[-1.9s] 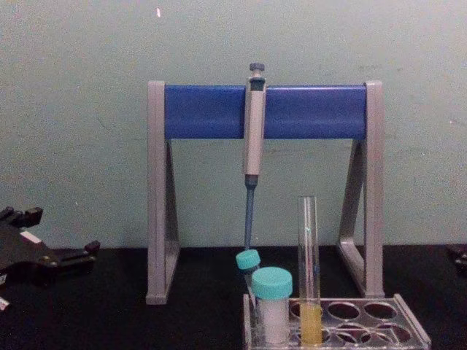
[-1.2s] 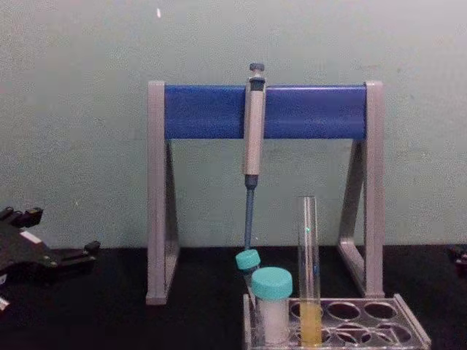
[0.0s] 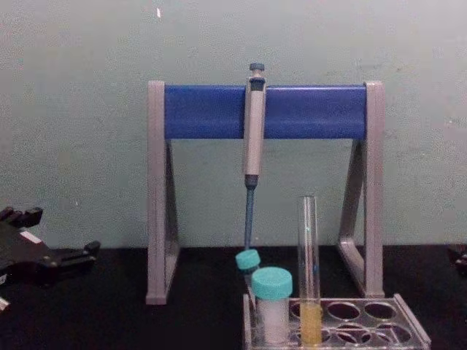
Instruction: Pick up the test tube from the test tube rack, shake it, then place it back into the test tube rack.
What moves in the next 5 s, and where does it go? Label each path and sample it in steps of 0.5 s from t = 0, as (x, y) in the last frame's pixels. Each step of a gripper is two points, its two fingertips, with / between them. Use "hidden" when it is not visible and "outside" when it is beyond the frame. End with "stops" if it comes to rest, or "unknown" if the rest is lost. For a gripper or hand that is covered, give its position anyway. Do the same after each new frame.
robot's right gripper: (452, 250)/outside (452, 250)/outside (453, 250)/outside (451, 265)/outside (399, 275)/(451, 249) (328, 269)/(376, 245) (293, 255)/(340, 233) (285, 252)/(330, 231) (277, 253)/(323, 231) (279, 251)/(321, 232) (291, 246)/(312, 236)

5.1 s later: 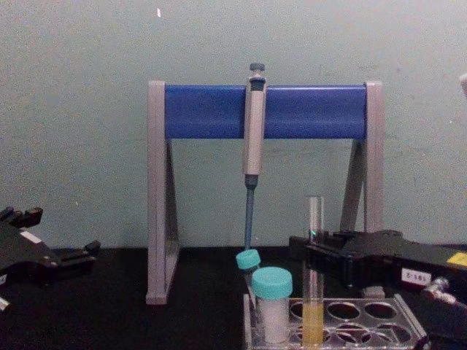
glass test tube with yellow liquid: (314, 276) (317, 275) (316, 271) (313, 263) (318, 223) (325, 168) (330, 157) (339, 172) (350, 190) (318, 159) (339, 155)
robot's right gripper: (293, 245)/(311, 237) (297, 243)/(309, 238) (296, 235)/(307, 229) (289, 229)/(301, 222) (296, 178)/(308, 171) (311, 113)/(323, 108) (311, 112)/(323, 107) (353, 119)/(366, 114) (331, 138)/(343, 133) (303, 111)/(316, 107) (325, 109)/(338, 105)

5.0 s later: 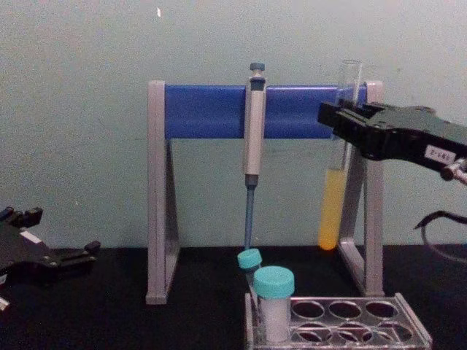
glass test tube with yellow liquid: (339, 155) (340, 169) (341, 183) (330, 159) (339, 152) (354, 152) (393, 173) (362, 202) (331, 161) (349, 158) (351, 158)
robot's right gripper: (325, 109)/(338, 105) (367, 114)/(380, 110) (336, 138)/(349, 133) (308, 107)/(321, 104) (331, 106)/(344, 102) (338, 106)/(351, 102) (376, 127)/(389, 122) (344, 148)/(357, 143) (317, 113)/(330, 109) (338, 111)/(351, 107) (338, 111)/(351, 107)

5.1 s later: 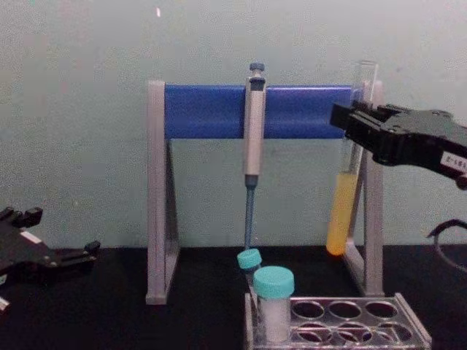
glass test tube with yellow liquid: (351, 158) (349, 161) (347, 166) (342, 188) (340, 214) (335, 227) (330, 232) (327, 240) (322, 253) (320, 265) (322, 275)
robot's right gripper: (337, 111)/(351, 107) (335, 112)/(348, 108) (331, 117)/(344, 112) (326, 132)/(337, 126) (320, 161)/(330, 153) (316, 173)/(327, 167) (313, 179)/(324, 172) (310, 185)/(321, 178) (303, 207)/(314, 200) (301, 229)/(312, 222) (303, 246)/(314, 238)

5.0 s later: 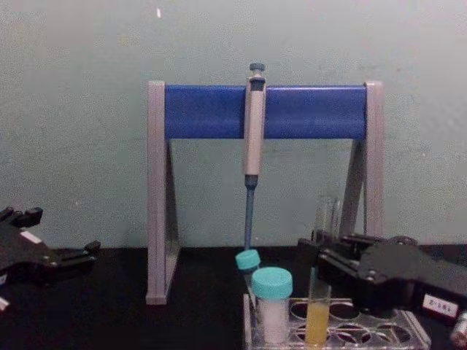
robot's right gripper: (303, 246)/(314, 238) (304, 253)/(315, 245) (304, 254)/(316, 246) (294, 260)/(320, 242) (285, 267)/(330, 236) (288, 260)/(333, 229) (359, 153)/(416, 130) (440, 219)/outside (433, 308)/outside (431, 324)/outside (430, 323)/outside

